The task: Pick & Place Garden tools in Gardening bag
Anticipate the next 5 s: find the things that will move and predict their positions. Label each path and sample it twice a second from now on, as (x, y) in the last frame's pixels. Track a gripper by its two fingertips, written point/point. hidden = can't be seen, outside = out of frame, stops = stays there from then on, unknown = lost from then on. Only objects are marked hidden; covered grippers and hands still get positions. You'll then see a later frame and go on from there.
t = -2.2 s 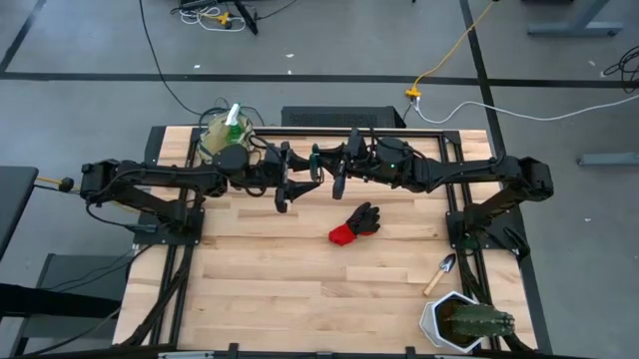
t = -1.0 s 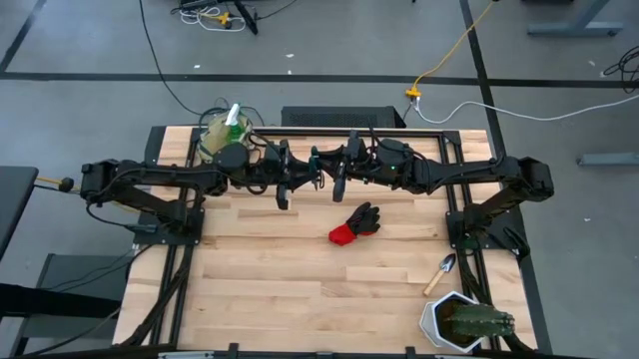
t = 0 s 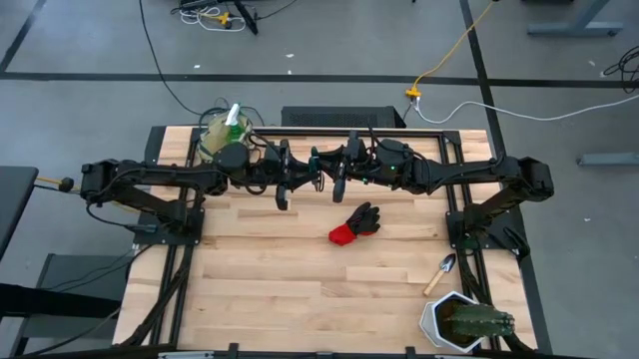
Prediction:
green-handled pruning shears: (315, 167) (315, 168) (313, 169) (309, 167) (302, 163) (289, 153) (281, 142) (266, 123) (244, 108) (227, 108) (221, 113)
robot's left gripper: (321, 173)/(321, 177) (321, 174)/(321, 178) (321, 176)/(320, 180) (313, 169)/(313, 173) (309, 169)/(310, 173) (294, 155)/(294, 158) (287, 144)/(288, 147) (271, 123)/(273, 126) (251, 106)/(253, 108) (233, 106)/(236, 108) (227, 111)/(231, 112)
robot's right gripper: (312, 158)/(313, 154) (311, 160)/(312, 155) (311, 164)/(315, 152) (322, 159)/(325, 148) (322, 159)/(325, 150) (333, 154)/(333, 154) (340, 153)/(340, 153) stops

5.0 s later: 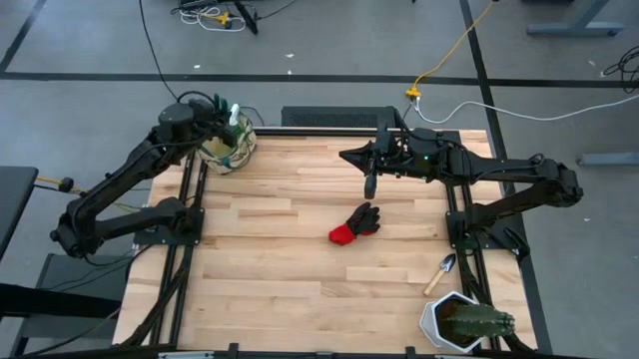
green-handled pruning shears: (221, 113) (222, 120) (223, 127) (223, 133) (223, 137) (223, 141) (223, 143) (223, 144) (223, 144) (222, 146) (222, 150)
robot's left gripper: (227, 111)/(231, 112) (233, 112)/(237, 113) (238, 113)/(241, 114) (237, 111)/(240, 113) (236, 110)/(239, 112) (239, 114)/(243, 115) (239, 113)/(242, 115) (238, 113)/(242, 115) (238, 113)/(243, 115) (237, 113)/(243, 116) (235, 116)/(246, 121)

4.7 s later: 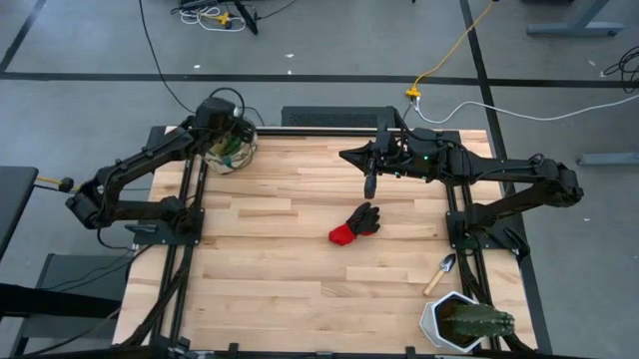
robot's left gripper: (234, 115)/(243, 118) (237, 117)/(248, 122) (253, 115)/(261, 120) (273, 135)/(276, 137) (284, 146)/(285, 146) (277, 152)/(277, 152) (269, 155)/(269, 155) (252, 155)/(252, 155) (264, 165)/(264, 165) (269, 182)/(269, 182) (267, 189)/(267, 190)
robot's right gripper: (340, 155)/(340, 155) (340, 155)/(340, 155) (340, 155)/(340, 155) (340, 155)/(340, 155) (340, 155)/(340, 155) (340, 155)/(340, 155) (344, 159)/(344, 159) (360, 161)/(360, 161) (362, 164)/(362, 164) (362, 165)/(362, 165) (365, 169)/(365, 169)

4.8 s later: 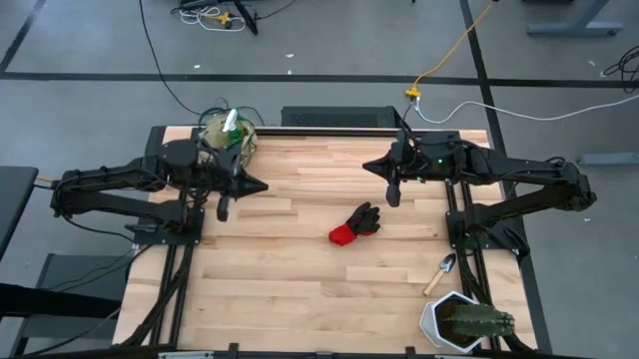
robot's left gripper: (268, 187)/(268, 188) (261, 187)/(261, 187) (247, 181)/(247, 182) (244, 178)/(244, 179) stops
robot's right gripper: (363, 167)/(363, 167) (367, 173)/(367, 173) (366, 179)/(366, 178) (358, 205)/(358, 199) (356, 224)/(355, 208) (361, 231)/(358, 212) (364, 234)/(360, 216) (365, 235)/(360, 217) (366, 236)/(361, 216) (367, 236)/(362, 216) (374, 238)/(368, 218)

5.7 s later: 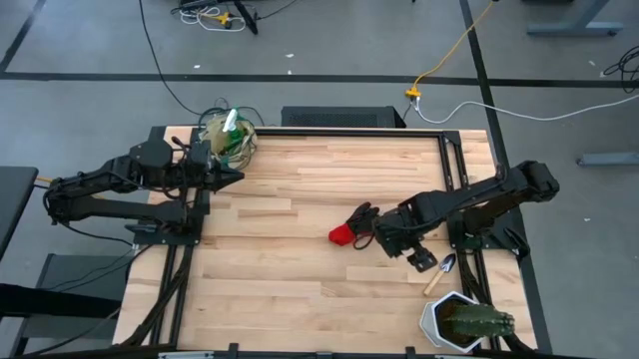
robot's right gripper: (409, 260)/(397, 241) (414, 267)/(404, 255) (414, 269)/(409, 263) (423, 267)/(421, 264) (443, 267)/(442, 267) (446, 276)/(446, 276) (446, 282)/(446, 282) (439, 280)/(439, 280) (430, 273)/(430, 273) (426, 275)/(426, 275) (421, 273)/(421, 272)

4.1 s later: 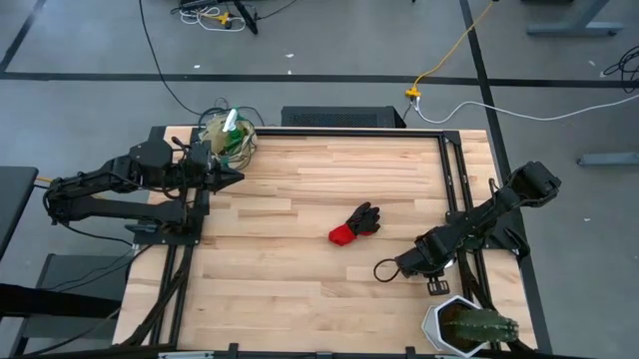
robot's right gripper: (430, 273)/(430, 273) (424, 275)/(424, 275) (421, 274)/(420, 271) (420, 277)/(417, 265) (419, 279)/(414, 267) (421, 276)/(417, 264) (421, 275)/(418, 265) (420, 272)/(419, 268) (418, 274)/(417, 270) (403, 271)/(402, 267) (390, 261)/(390, 257)

